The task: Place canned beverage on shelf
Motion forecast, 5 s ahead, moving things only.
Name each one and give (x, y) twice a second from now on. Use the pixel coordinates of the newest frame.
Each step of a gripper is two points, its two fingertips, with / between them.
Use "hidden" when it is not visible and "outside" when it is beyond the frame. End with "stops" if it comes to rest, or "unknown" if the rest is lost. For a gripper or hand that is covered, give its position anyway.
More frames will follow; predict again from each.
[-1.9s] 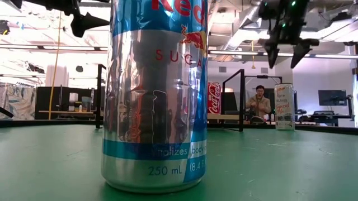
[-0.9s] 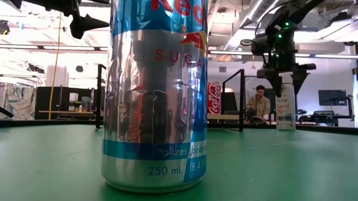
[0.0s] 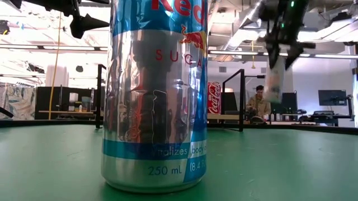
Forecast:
white Celsius can: (275, 79) (219, 28) hidden hidden hidden hidden hidden hidden hidden hidden hidden
robot's left gripper: (109, 23)/(109, 2) (108, 24)/(106, 2) (105, 27)/(102, 4) (105, 29)/(103, 7) (103, 37)/(103, 16) (103, 37)/(103, 17) (110, 46)/(110, 29) (142, 63)/(142, 56) (147, 90)/(147, 88) (146, 104)/(144, 104) (142, 104)/(141, 104)
robot's right gripper: (268, 67)/(282, 69) (224, 8)/(235, 16) (170, 12)/(180, 22) (157, 34)/(168, 42) (169, 48)/(178, 54) (172, 48)/(178, 53) (199, 44)/(199, 45) (226, 13)/(227, 14) (246, 21)/(247, 23) (250, 25)/(250, 26) (250, 25)/(250, 26)

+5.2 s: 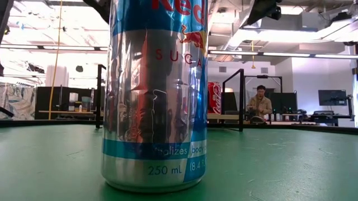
robot's left gripper: (142, 95)/(139, 96) (145, 59)/(140, 61) (126, 21)/(124, 18) (110, 14)/(106, 9) (117, 17)/(112, 14) (120, 18)/(115, 15) (121, 18)/(117, 15) (126, 20)/(122, 17) (127, 20)/(122, 16) stops
robot's right gripper: (248, 24)/(248, 25) (235, 14)/(235, 15) (215, 8)/(216, 9) (191, 20)/(192, 21) outside/(184, 11) outside/(179, 5) outside outside/(168, 2) outside/(162, 11) outside/(161, 9) (160, 3)/(163, 15)

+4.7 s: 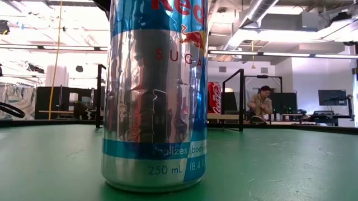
robot's left gripper: (127, 20)/(122, 16) (126, 18)/(121, 13) outside outside outside outside outside outside outside outside outside
robot's right gripper: outside/(162, 10) (162, 7)/(166, 19) outside outside outside outside outside outside outside outside outside

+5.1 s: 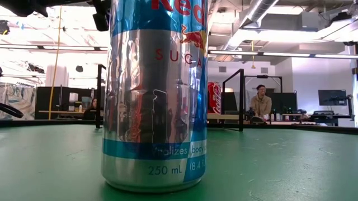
robot's left gripper: outside outside outside (120, 5)/outside (119, 4)/outside (116, 28)/(117, 21) (117, 47)/(117, 45) (122, 61)/(122, 60) (126, 60)/(128, 59) (128, 70)/(128, 69) (128, 76)/(128, 75)
robot's right gripper: outside outside outside outside outside outside outside outside outside/(201, 4) outside/(199, 9) outside/(200, 11)

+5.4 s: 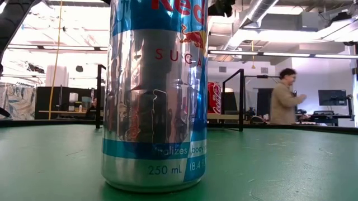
robot's left gripper: (129, 76)/(128, 75) (131, 77)/(130, 76) (133, 76)/(132, 76) (137, 76)/(135, 76) (137, 76)/(134, 76) (137, 76)/(134, 76) (137, 75)/(134, 76) (138, 72)/(135, 73) (142, 55)/(142, 54) (147, 24)/(148, 16) outside
robot's right gripper: outside/(201, 14) (197, 1)/(202, 14) (198, 3)/(202, 15) (198, 4)/(203, 16) (198, 4)/(203, 16) (198, 4)/(203, 16) (198, 4)/(203, 16) (198, 4)/(203, 16) (198, 4)/(203, 16) outside/(198, 7) outside

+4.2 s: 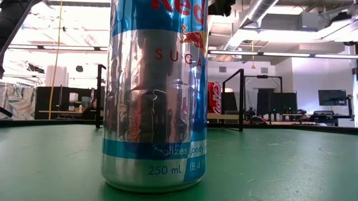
robot's left gripper: (147, 45)/(148, 42) (143, 6)/outside outside (167, 14)/(159, 4) (179, 42)/(170, 29) (183, 67)/(177, 58) (179, 73)/(176, 65) (155, 33)/(151, 27) (141, 50)/(137, 45) (141, 67)/(137, 63) (140, 70)/(136, 67)
robot's right gripper: outside/(201, 13) outside/(198, 3) outside outside outside outside/(217, 3) outside/(217, 5) outside/(216, 9) outside/(209, 9) outside/(209, 13) outside/(208, 14)

